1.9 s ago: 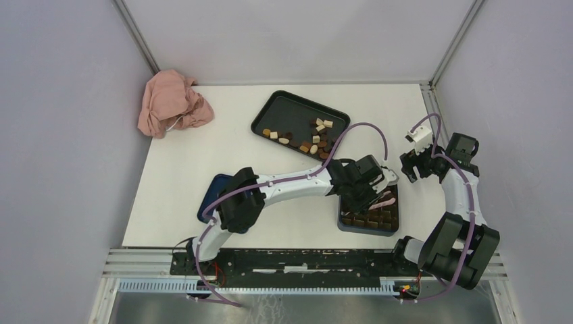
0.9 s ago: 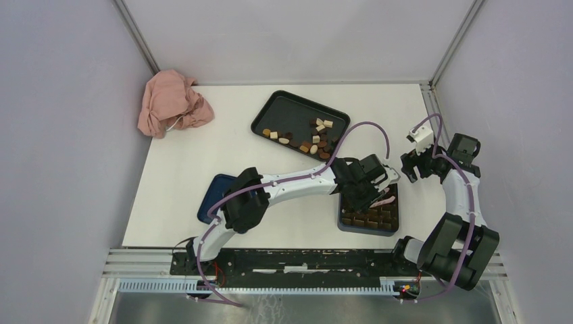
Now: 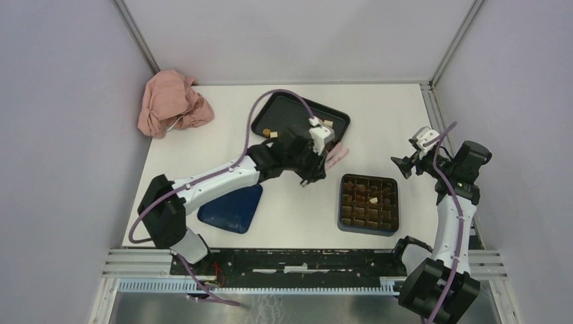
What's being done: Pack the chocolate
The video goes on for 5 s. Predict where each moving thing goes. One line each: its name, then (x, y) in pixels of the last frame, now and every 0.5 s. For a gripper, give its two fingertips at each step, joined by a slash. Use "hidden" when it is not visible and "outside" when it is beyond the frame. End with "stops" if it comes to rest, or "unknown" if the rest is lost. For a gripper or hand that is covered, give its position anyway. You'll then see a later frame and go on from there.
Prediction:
pink-tipped tongs: (326, 164) (285, 136) (291, 140) (297, 143) (295, 147) (297, 144) (298, 145) (299, 144) (301, 143) (299, 141) (296, 139)
robot's left gripper: (319, 171)/(324, 175) (282, 145)/(288, 147) (290, 155)/(294, 157) (292, 150)/(295, 153) (289, 153)/(293, 157) (291, 150)/(295, 154) (291, 152)/(295, 155) (294, 150)/(298, 153) (297, 150)/(299, 152) (296, 149)/(299, 151) (293, 143)/(296, 144)
robot's right gripper: (392, 157)/(408, 140) (369, 151)/(381, 133) (368, 160)/(379, 143) stops

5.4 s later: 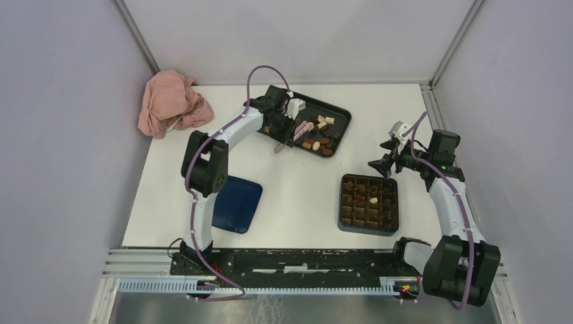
pink-tipped tongs: (295, 137) (289, 135) (288, 134) (288, 133) (288, 133) (288, 133) (288, 133) (287, 136) (289, 139) (292, 150) (304, 174)
blue compartment chocolate box: (368, 205) (368, 205) (368, 205) (368, 205) (368, 205) (370, 203) (369, 190) (358, 188) stops
white chocolate piece: (310, 126) (305, 124) (305, 122) (305, 121) (306, 121) (306, 121) (306, 121) (305, 124) (307, 126) (314, 137) (329, 164)
robot's left gripper: (288, 144)/(292, 146) (285, 143)/(289, 144) (286, 142)/(289, 143) (285, 142)/(289, 143) (286, 142)/(290, 143) (286, 143)/(289, 143) (285, 143)/(289, 143) (285, 145)/(288, 146) (285, 148)/(288, 149) (286, 157)/(289, 158) (303, 190)/(306, 192)
robot's right gripper: (369, 162)/(380, 145) (369, 162)/(380, 145) (369, 162)/(380, 145) (377, 167)/(384, 146) (375, 182)/(373, 164) (372, 176)/(372, 176) (374, 161)/(374, 161) (366, 163)/(366, 163) (364, 164)/(368, 153) (363, 158)/(369, 145) (371, 163)/(379, 152)

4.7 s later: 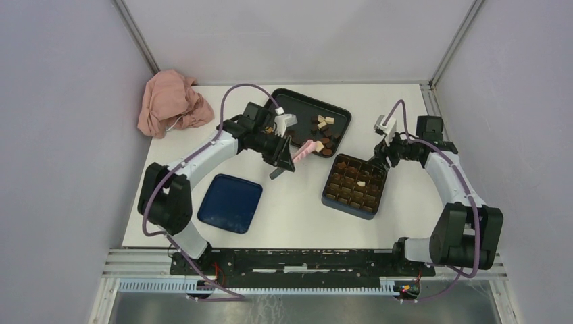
pink-tipped tongs: (295, 158) (311, 188) (313, 189) (313, 188) (315, 184) (298, 136) (297, 131) (300, 135) (304, 137) stops
white chocolate piece: (319, 146) (337, 179) (336, 181) (336, 181) (334, 185) stops
robot's left gripper: (292, 169)/(295, 170) (305, 195)/(308, 198) (307, 196)/(310, 198) (306, 195)/(309, 198) (308, 192)/(312, 195) (297, 148)/(301, 149) (293, 140)/(297, 140) (295, 143)/(301, 144) stops

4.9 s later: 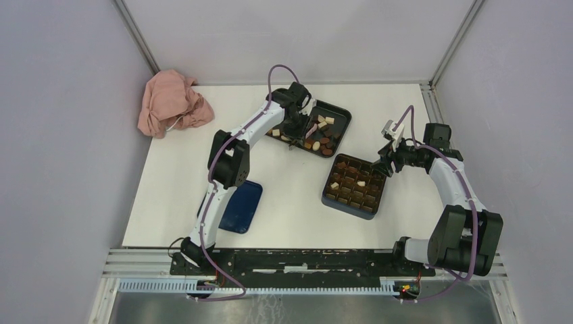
pink-tipped tongs: (305, 136) (305, 136) (304, 136) (299, 139) (298, 142) (296, 143) (296, 143) (295, 146) (296, 150) (302, 167) (310, 187)
dark chocolate piece: (315, 125) (314, 125) (313, 125) (310, 127) (310, 128) (310, 128) (310, 127) (310, 130) (312, 134) (320, 153) (331, 177)
robot's left gripper: (298, 144)/(304, 145) (298, 144)/(304, 145) (298, 144)/(303, 145) (293, 145)/(298, 147) (293, 149)/(298, 151) (292, 151)/(297, 153) (292, 151)/(297, 152) (292, 154)/(296, 156) (292, 156)/(296, 158) (303, 177)/(306, 179) (307, 200)/(310, 203)
robot's right gripper: (371, 165)/(378, 153) (371, 165)/(378, 153) (371, 165)/(378, 153) (370, 165)/(377, 153) (369, 169)/(377, 153) (367, 171)/(372, 152) (365, 170)/(369, 155) (367, 162)/(367, 162) (367, 153)/(367, 153) (360, 166)/(360, 166) (357, 172)/(362, 158)

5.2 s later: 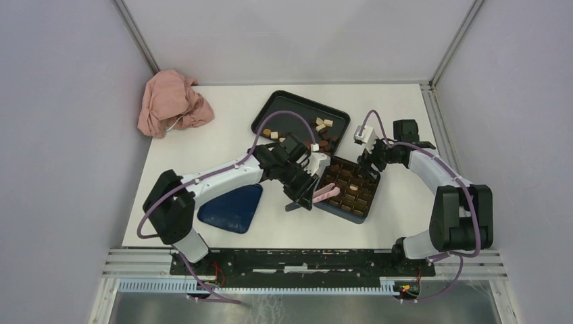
pink-tipped tongs: (313, 197) (317, 198) (318, 196) (315, 187) (306, 163) (297, 139) (290, 127) (284, 131) (268, 134) (263, 138) (264, 138)
robot's left gripper: (307, 205)/(311, 208) (312, 203)/(315, 207) (312, 202)/(316, 205) (311, 203)/(316, 207) (314, 199)/(318, 203) (302, 153)/(307, 155) (287, 136)/(292, 138) (280, 141)/(285, 143) (261, 143)/(267, 146) stops
robot's right gripper: (358, 171)/(365, 155) (362, 172)/(369, 156) (363, 172)/(371, 156) (363, 173)/(371, 156) (364, 173)/(371, 157) (366, 162)/(374, 145) (363, 164)/(371, 147) (356, 158)/(365, 145) (342, 126)/(355, 126) (341, 125)/(350, 127) (339, 129)/(342, 130)

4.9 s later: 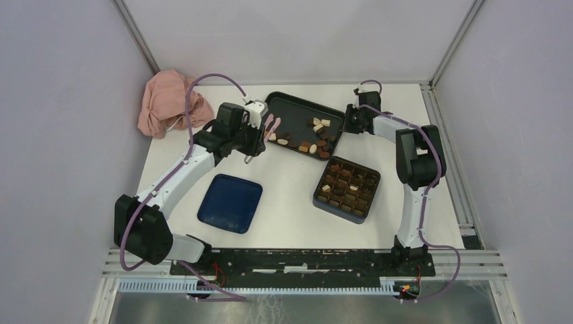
pink-tipped tongs: (263, 138) (268, 141) (275, 147) (279, 152) (284, 156) (287, 159) (288, 161) stops
black tray: (297, 126) (284, 143) (275, 157) stops
blue square lid: (230, 203) (230, 203) (225, 218) stops
robot's left gripper: (258, 145)/(264, 148) (263, 148)/(268, 150) (271, 154)/(275, 157) (272, 169)/(277, 170) (276, 175)/(281, 176) (283, 167)/(288, 169) (283, 168)/(287, 170) stops
robot's right gripper: (340, 129)/(343, 130) (328, 138)/(330, 138) (317, 143)/(324, 141) (329, 125)/(339, 109) (343, 157)/(352, 136) (344, 158)/(353, 138) (344, 159)/(353, 139) (345, 159)/(352, 139) (345, 160)/(352, 139) (350, 166)/(354, 143) (359, 172)/(363, 155)

